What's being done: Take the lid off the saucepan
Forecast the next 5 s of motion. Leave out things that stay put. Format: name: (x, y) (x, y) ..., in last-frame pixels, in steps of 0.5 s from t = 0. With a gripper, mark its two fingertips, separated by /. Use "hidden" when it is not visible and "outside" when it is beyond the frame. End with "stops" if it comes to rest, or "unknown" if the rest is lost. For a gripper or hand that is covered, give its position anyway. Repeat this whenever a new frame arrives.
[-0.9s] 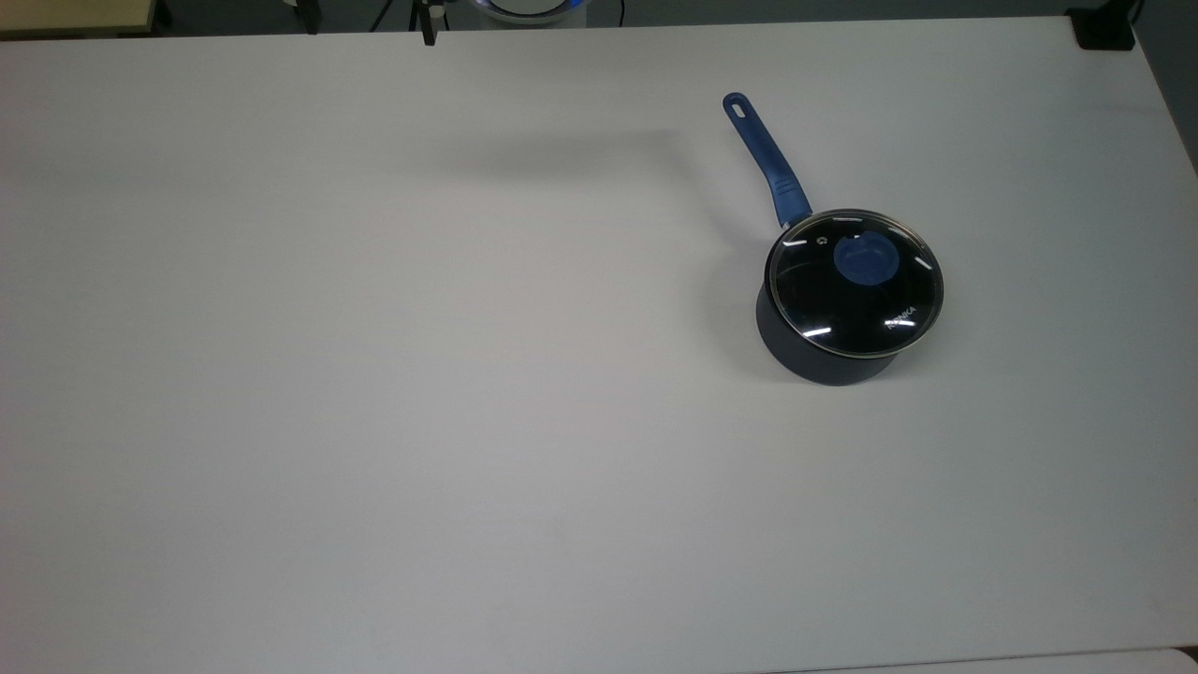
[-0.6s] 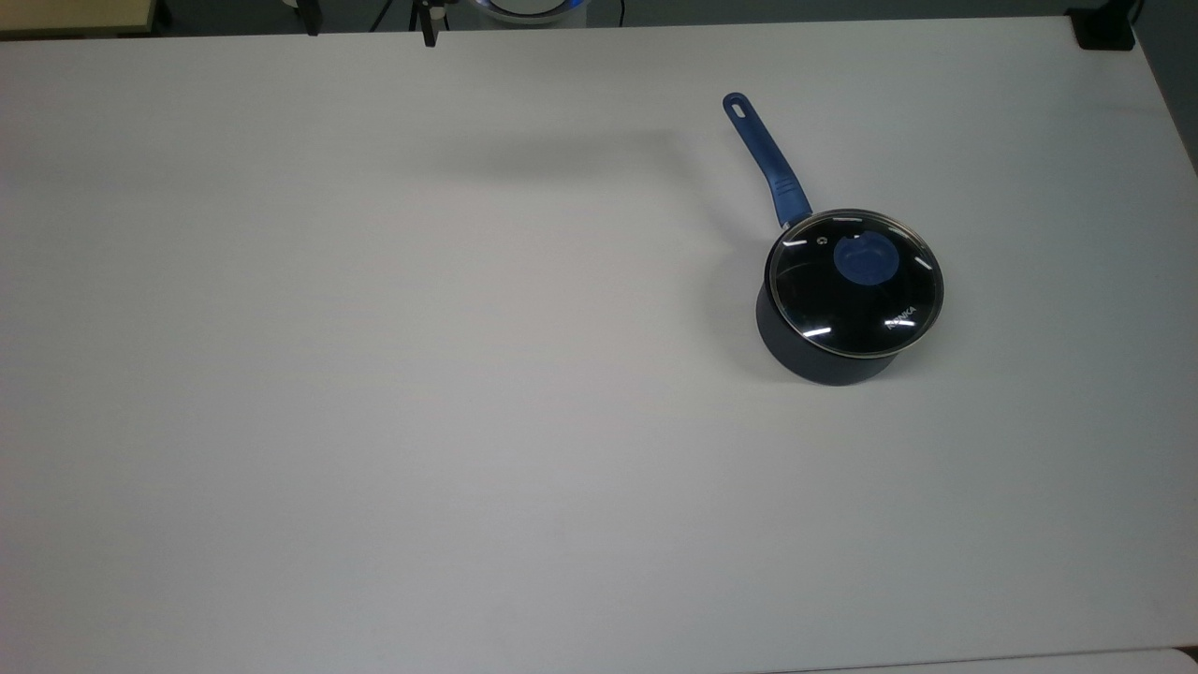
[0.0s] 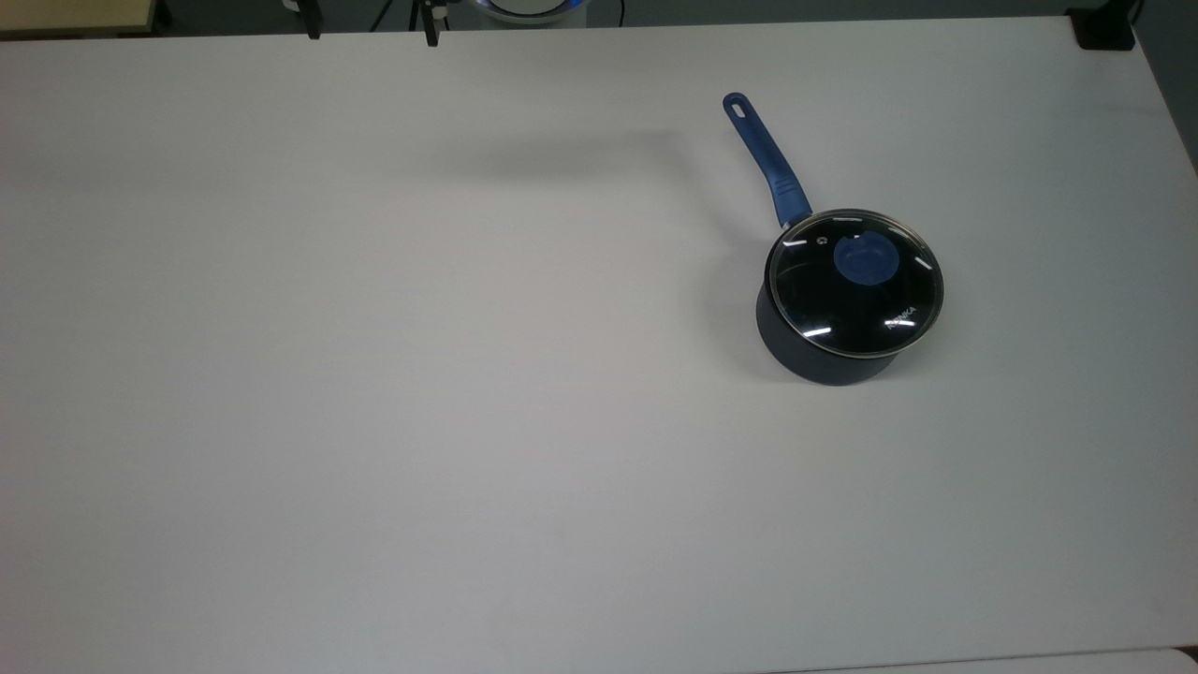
glass lid with blue knob: (855, 281) (855, 281) (855, 281) (855, 281) (855, 281) (855, 281) (856, 280) (856, 274) (791, 246) (589, 226) (405, 215)
gripper: (319, 35)/(425, 42) (407, 75)/(511, 62) (697, 179)/(795, 179) (819, 268)/(916, 272) (820, 277)/(915, 281) (828, 263)/(920, 265) (827, 256)/(908, 258) (835, 253)/(896, 254) (791, 211)/(855, 213) (548, 200)/(611, 200) (349, 184)/(408, 181)

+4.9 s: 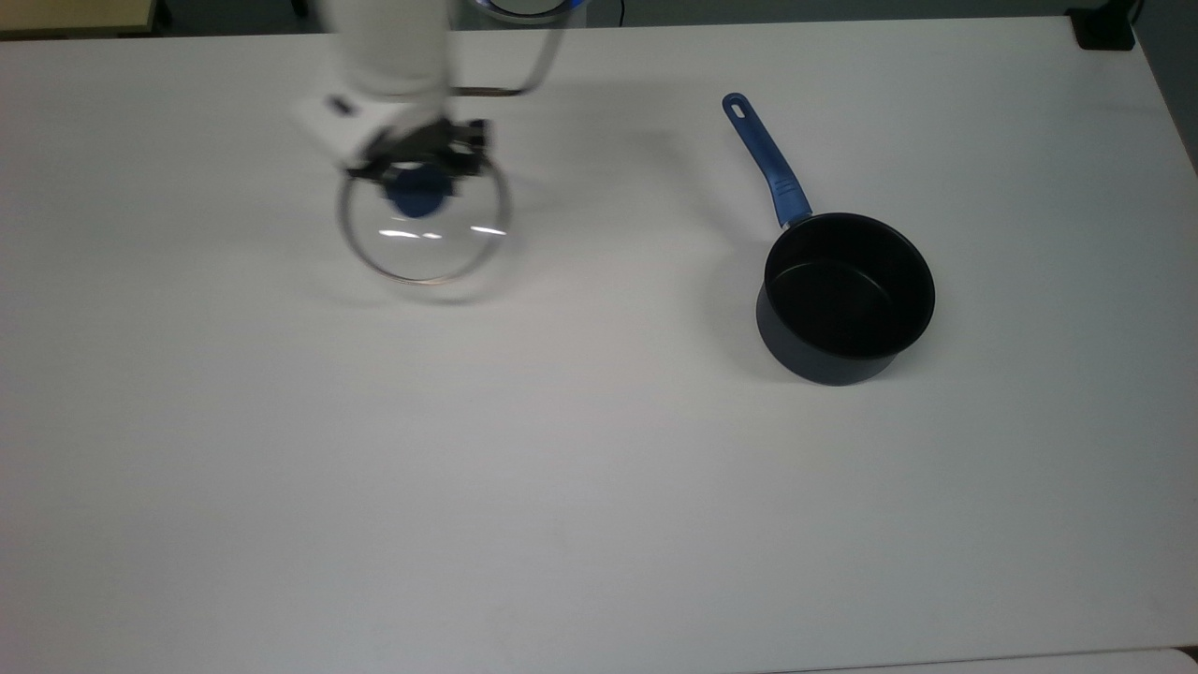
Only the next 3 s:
glass lid with blue knob: (425, 213) (346, 221) (350, 241) (382, 260) stops
gripper: (394, 191)/(454, 188) (278, 194)/(335, 192) (340, 236)/(395, 233) (318, 214)/(401, 221) (322, 101)/(420, 121) (338, 37)/(438, 61) (350, 41)/(457, 51)

